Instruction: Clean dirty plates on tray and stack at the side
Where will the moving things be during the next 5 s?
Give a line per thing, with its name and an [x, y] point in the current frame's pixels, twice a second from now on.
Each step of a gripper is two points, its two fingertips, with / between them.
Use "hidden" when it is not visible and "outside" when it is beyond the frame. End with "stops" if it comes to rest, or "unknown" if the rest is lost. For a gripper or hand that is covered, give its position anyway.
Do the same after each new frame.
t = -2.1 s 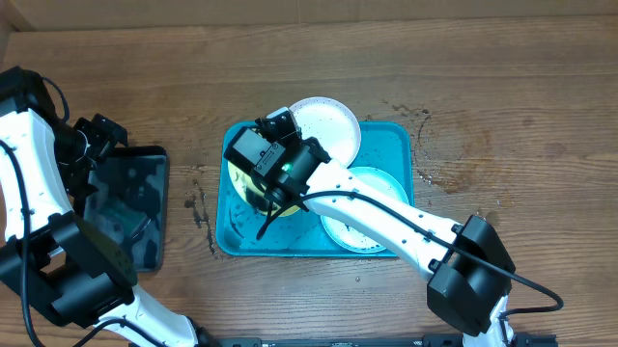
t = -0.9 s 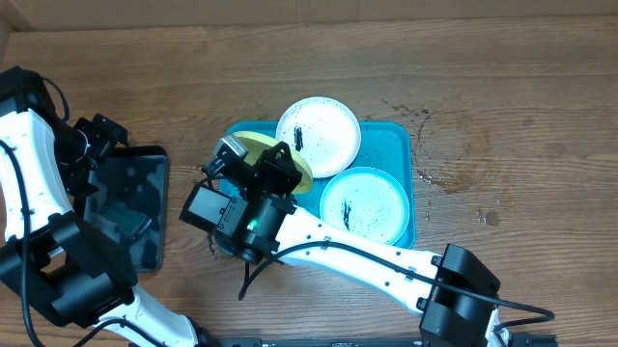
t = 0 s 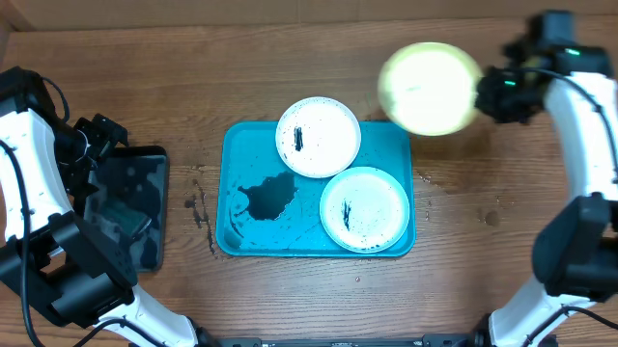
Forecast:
yellow plate: [430, 89] [462, 126] [470, 134] stops
white plate: [319, 137] [319, 137] [319, 137] [319, 137] [313, 140] [307, 145] [289, 165] [268, 192] stops
left gripper: [126, 138]/[102, 159] [126, 138]/[102, 159] [126, 138]/[102, 159] [126, 138]/[102, 159] [126, 138]/[102, 159] [126, 138]/[102, 159] [126, 138]/[102, 159] [126, 138]/[102, 159] [126, 138]/[102, 159] [134, 158]/[109, 182] [144, 183]/[118, 211]
right gripper: [473, 91]/[478, 97] [495, 136]/[500, 142] [424, 112]/[435, 124] [365, 125]/[369, 136] [349, 134]/[352, 144] [343, 140]/[346, 149] [324, 157]/[327, 166] [300, 180]/[303, 187] stops

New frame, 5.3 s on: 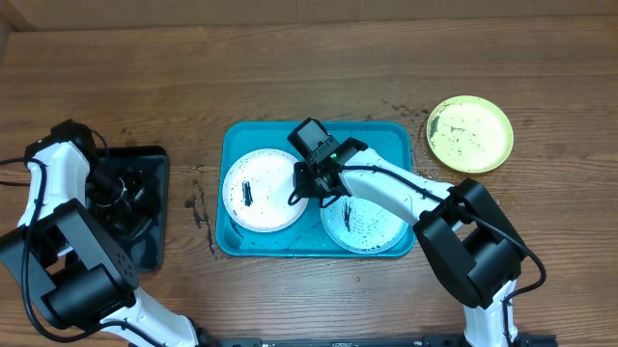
dark green sponge: [127, 219] [127, 219] [127, 219] [127, 219] [126, 220] [123, 222] [124, 220] [125, 216] [126, 207] [126, 202] [106, 194]
left gripper: [151, 198]/[124, 228] [142, 190]/[116, 223] [141, 191]/[116, 223] [140, 194]/[116, 225] [138, 195]/[114, 225] [129, 192]/[108, 222] [129, 198]/[110, 223] [136, 202]/[115, 225] [135, 200]/[119, 215] [133, 197]/[119, 210] [113, 188]/[101, 200]

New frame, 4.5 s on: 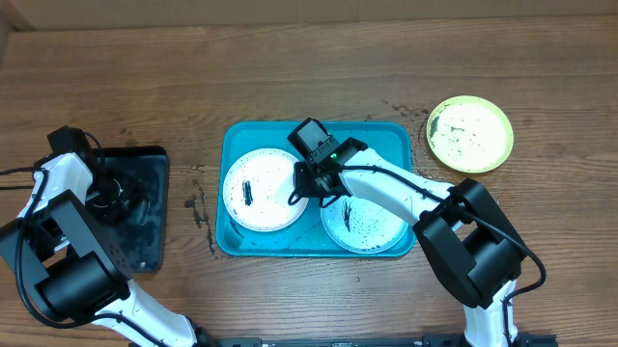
dark green sponge: [126, 202] [106, 194] [105, 189] [110, 182] [114, 169] [115, 177] [116, 193] [118, 207] [110, 173] [204, 175] [263, 179]
left gripper: [133, 197]/[119, 210] [113, 188]/[101, 200] [111, 183]/[100, 196] [112, 177]/[109, 186] [112, 165]/[115, 173] [114, 172]/[116, 180] [117, 188]/[116, 197] [118, 201]/[115, 210] [110, 168]/[104, 178] [207, 171]/[198, 177] [268, 176]/[257, 179]

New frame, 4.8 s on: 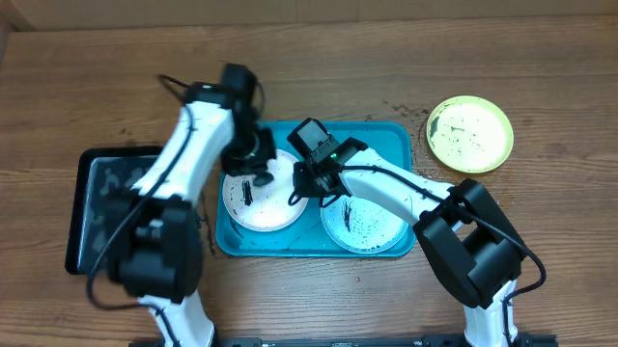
dark green sponge: [261, 176] [266, 183] [272, 189] [274, 191] [262, 194] [240, 199] [263, 188] [266, 189] [237, 199] [189, 184] [129, 203]
left gripper: [266, 173]/[255, 176] [271, 179]/[259, 182] [277, 184]/[264, 188] [279, 185]/[266, 189] [267, 188]/[254, 190] [247, 194]/[235, 194] [269, 183]/[255, 184] [272, 185]/[258, 185] [243, 195]/[231, 193] [196, 180]/[182, 181] [131, 196]/[120, 204]

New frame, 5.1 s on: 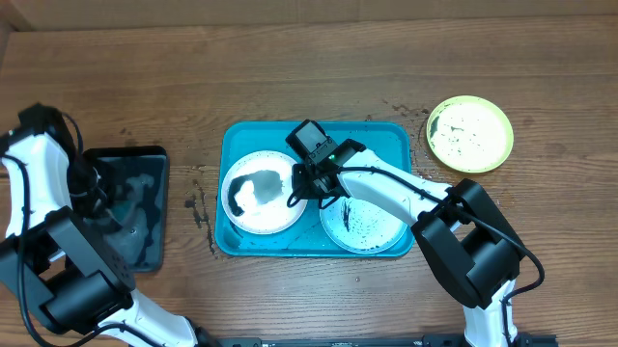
white plate: [264, 193] [264, 193] [263, 179] [288, 141] [277, 129] [274, 120] [289, 136] [385, 100] [478, 107] [471, 133] [471, 134]
dark green sponge: [117, 209] [138, 219] stops
left gripper: [118, 200]/[107, 210] [138, 200]/[120, 222] [148, 186]/[118, 221] stops
right gripper: [294, 181]/[296, 189] [294, 181]/[296, 189] [290, 168]/[294, 175] [309, 125]/[314, 133] [295, 112]/[294, 123] [287, 100]/[285, 113] [313, 117]/[316, 126] [431, 92]/[435, 98] [516, 116]/[519, 121] [511, 129]/[515, 135] [450, 159]/[462, 170]

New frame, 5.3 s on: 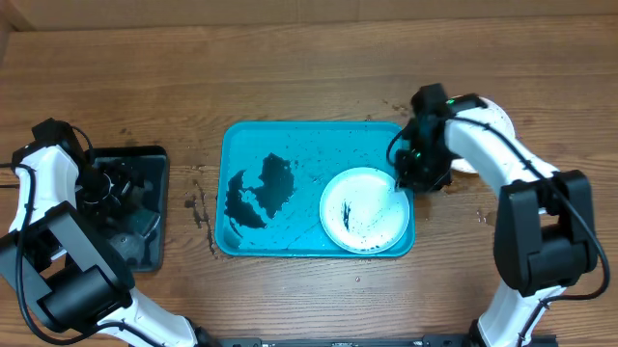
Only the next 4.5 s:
light blue plate: [364, 209] [363, 210] [339, 210] [315, 208] [310, 198] [291, 189] [290, 185] stops
left gripper: [148, 186]/[118, 221] [148, 186]/[118, 221] [148, 186]/[118, 221] [148, 186]/[118, 221] [148, 186]/[118, 221] [148, 186]/[118, 221] [147, 186]/[118, 221] [148, 194]/[120, 225] [147, 203]/[123, 229] [139, 206]/[124, 224]
right gripper: [397, 183]/[407, 191] [394, 192]/[401, 199] [371, 194]/[377, 200] [348, 194]/[354, 199] [341, 187]/[347, 192] [324, 181]/[328, 188] stops

